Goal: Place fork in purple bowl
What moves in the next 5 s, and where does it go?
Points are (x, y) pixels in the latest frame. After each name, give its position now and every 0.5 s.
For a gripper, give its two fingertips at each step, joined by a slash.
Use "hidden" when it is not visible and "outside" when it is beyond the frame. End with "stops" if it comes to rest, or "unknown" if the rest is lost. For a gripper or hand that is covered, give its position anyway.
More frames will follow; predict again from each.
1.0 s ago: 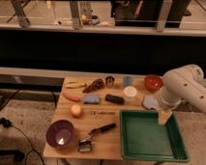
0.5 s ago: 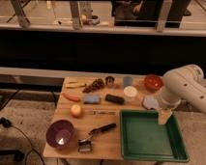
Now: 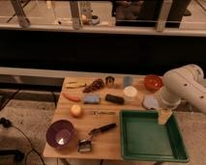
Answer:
robot's right gripper: (161, 121)/(155, 98) (161, 121)/(155, 98) (161, 121)/(155, 98) (155, 125)/(147, 101) (151, 129)/(141, 104) (145, 132)/(134, 107) (140, 133)/(129, 108) (135, 133)/(124, 108) (129, 133)/(119, 108) (124, 134)/(113, 109) (119, 135)/(108, 110)

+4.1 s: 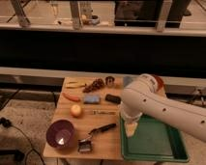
robot's right gripper: (129, 133)/(118, 108) (123, 134)/(112, 109) (116, 135)/(106, 111) (112, 136)/(101, 112) (108, 137)/(98, 114) (105, 138)/(94, 116) (102, 132)/(92, 111) (101, 126)/(92, 106) (98, 124)/(90, 105) (100, 124)/(93, 105) (102, 125)/(95, 106)

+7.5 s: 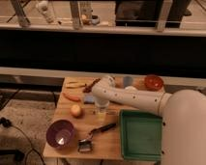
metal fork: (104, 113) (104, 113) (104, 113) (104, 113) (104, 113) (104, 113) (104, 113) (101, 112) (104, 113) (104, 113) (100, 114)
robot's right gripper: (100, 120)/(97, 102) (101, 121)/(98, 103) (102, 121)/(99, 104) (101, 121)/(99, 105) (101, 120)/(99, 107) (101, 119)/(99, 106) (101, 118)/(99, 108) (100, 113)/(99, 110) (99, 112)/(99, 111) (99, 112)/(99, 111) (98, 110)/(98, 109)

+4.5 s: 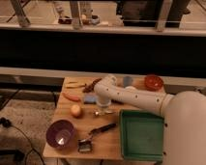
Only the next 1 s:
metal fork: (104, 113) (100, 114) (96, 115)
robot's right gripper: (99, 112)/(99, 111) (98, 110)/(98, 109) (93, 116)/(92, 114)

